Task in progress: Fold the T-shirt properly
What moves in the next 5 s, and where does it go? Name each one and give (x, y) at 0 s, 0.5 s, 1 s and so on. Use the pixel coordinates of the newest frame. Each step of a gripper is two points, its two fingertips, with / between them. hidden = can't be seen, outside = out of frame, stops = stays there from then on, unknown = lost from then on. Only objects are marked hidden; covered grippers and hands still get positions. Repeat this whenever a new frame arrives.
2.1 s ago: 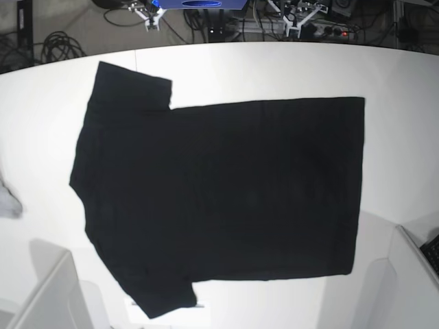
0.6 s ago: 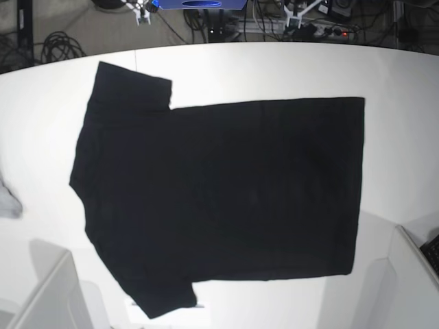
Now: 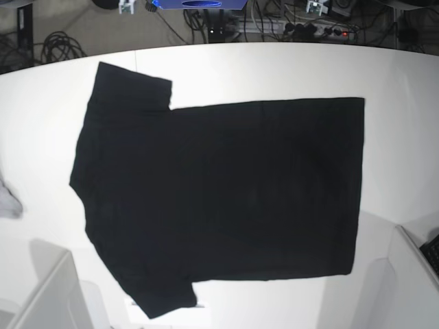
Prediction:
robot's left gripper: (310, 3)/(310, 3) (314, 15)/(314, 15) (343, 45)/(343, 45) (357, 68)/(330, 65) (379, 75)/(349, 75) (373, 74)/(349, 81) (379, 92)/(366, 96) (381, 89)/(355, 100) (369, 106)/(345, 120) (349, 113)/(346, 115) (346, 99)/(345, 99)
robot's right gripper: outside (102, 9)/(102, 9) (78, 63)/(78, 63) (92, 106)/(76, 97) (87, 106)/(75, 94) (106, 105)/(94, 94) (101, 97)/(101, 97) (101, 98)/(101, 97) (101, 97)/(101, 97) (102, 97)/(101, 97) (101, 87)/(101, 87)

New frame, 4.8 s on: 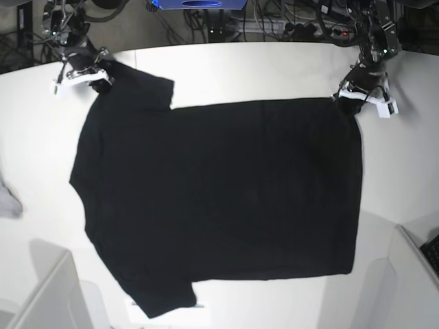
black T-shirt: (211, 188) (214, 173) (224, 160) (224, 159) (225, 162) (230, 172) (228, 183) (229, 186) stops
robot's left gripper: (347, 111)/(346, 111) (347, 87)/(346, 88) (372, 88)/(370, 89) (371, 92)/(370, 93) (365, 108)/(364, 108) (372, 115)/(371, 116) (378, 121)/(378, 121) (380, 127)/(379, 128) (378, 134)/(377, 135) (378, 139)/(378, 140) (383, 138)/(372, 152)
robot's right gripper: (102, 92)/(101, 92) (102, 77)/(102, 77) (104, 67)/(103, 66) (105, 88)/(105, 88) (115, 121)/(114, 121) (116, 147)/(115, 147) (116, 161)/(116, 161) (130, 172)/(129, 171) (129, 178)/(128, 178) (128, 178)/(127, 178) (132, 181)/(122, 175)

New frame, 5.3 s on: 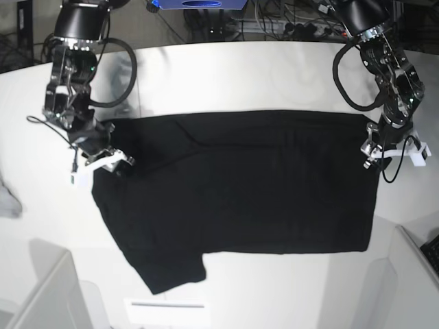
black T-shirt: (229, 187) (229, 187) (229, 187) (229, 187) (229, 187) (229, 187) (234, 180) (236, 163) (236, 146) (236, 134) (236, 133)
robot's left gripper: (383, 157)/(371, 172) (402, 161)/(389, 176) (409, 105)/(397, 117) (389, 121)/(377, 133) (384, 130)/(373, 143) (377, 133)/(375, 135) (384, 125)/(383, 126) (387, 110)/(386, 111) (391, 92)/(389, 93) (390, 83)/(388, 84) (400, 77)/(379, 88)
robot's right gripper: (128, 179)/(118, 173) (107, 169)/(97, 163) (89, 139)/(79, 126) (92, 125)/(84, 112) (97, 133)/(91, 119) (94, 142)/(89, 129) (95, 130)/(94, 129) (91, 109)/(90, 108) (91, 84)/(91, 83) (92, 77)/(91, 76) (80, 79)/(72, 69)

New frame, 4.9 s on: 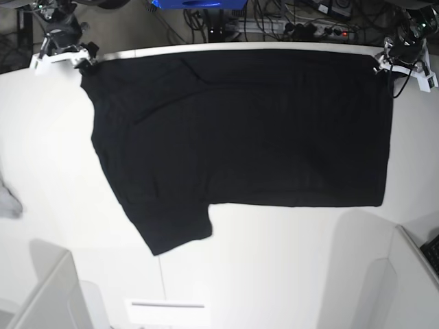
robot's left gripper: (397, 79)/(382, 87) outside/(418, 106) (415, 125)/(415, 125) (414, 123)/(414, 123) (414, 121)/(413, 121) (419, 115)/(419, 115) (419, 117)/(418, 117) (433, 152)/(403, 166) (417, 180)/(389, 194) (404, 195)/(375, 207) (395, 201)/(365, 212)
robot's right gripper: (85, 79)/(77, 70) (68, 96)/(60, 87) (90, 177)/(80, 170) (106, 212)/(96, 204) (123, 223)/(108, 214) (133, 229)/(115, 223) (150, 227)/(130, 224) (138, 222)/(138, 222) stops

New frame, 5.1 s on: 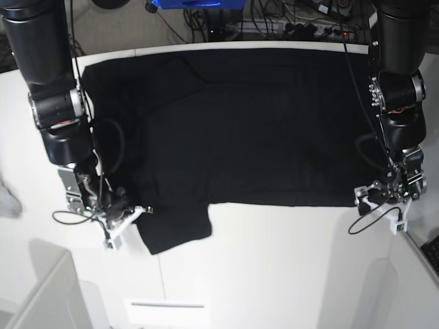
black T-shirt: (236, 133) (236, 134) (236, 135) (236, 135) (237, 136) (237, 136) (240, 132) (241, 125) (240, 117) (237, 110) (237, 107)
robot's left gripper: (389, 202)/(359, 210) (384, 204)/(354, 211) (369, 207)/(368, 207) (370, 203)/(369, 203) (384, 205)/(383, 205) (379, 209)/(378, 209) (392, 207)/(391, 207) (389, 197)/(388, 198) (384, 180)/(383, 180) (387, 169)/(385, 169) (384, 159)/(383, 159)
robot's right gripper: (136, 222)/(136, 222) (134, 221)/(133, 221) (134, 220)/(134, 220) (139, 221)/(138, 221) (129, 226)/(128, 226) (124, 223)/(123, 223) (112, 216)/(111, 216) (104, 203)/(104, 203) (102, 182)/(101, 182) (93, 164)/(92, 164) (98, 141)/(97, 141)

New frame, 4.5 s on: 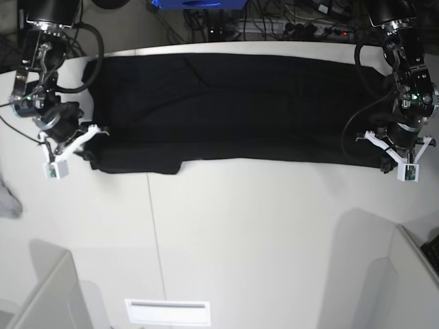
black T-shirt: (237, 110) (237, 107) (237, 105) (237, 103) (237, 102) (236, 104) (235, 106) (235, 107) (234, 112) (233, 117) (232, 121)
robot's left gripper: (385, 170)/(384, 170) (384, 159)/(383, 159) (382, 149)/(381, 149) (380, 137)/(379, 137) (377, 124)/(376, 124) (403, 123)/(375, 120) (385, 130)/(385, 130) (374, 127)/(374, 127) (380, 150)/(379, 150) (417, 128)/(390, 137) (390, 130)/(364, 140)
robot's right gripper: (94, 164)/(94, 164) (98, 143)/(98, 143) (100, 129)/(99, 129) (101, 118)/(100, 118) (101, 116)/(100, 116) (96, 113)/(85, 111) (107, 128)/(106, 128) (101, 131)/(101, 131) (90, 156)/(89, 156) (110, 143)/(109, 143) (130, 133)/(129, 133)

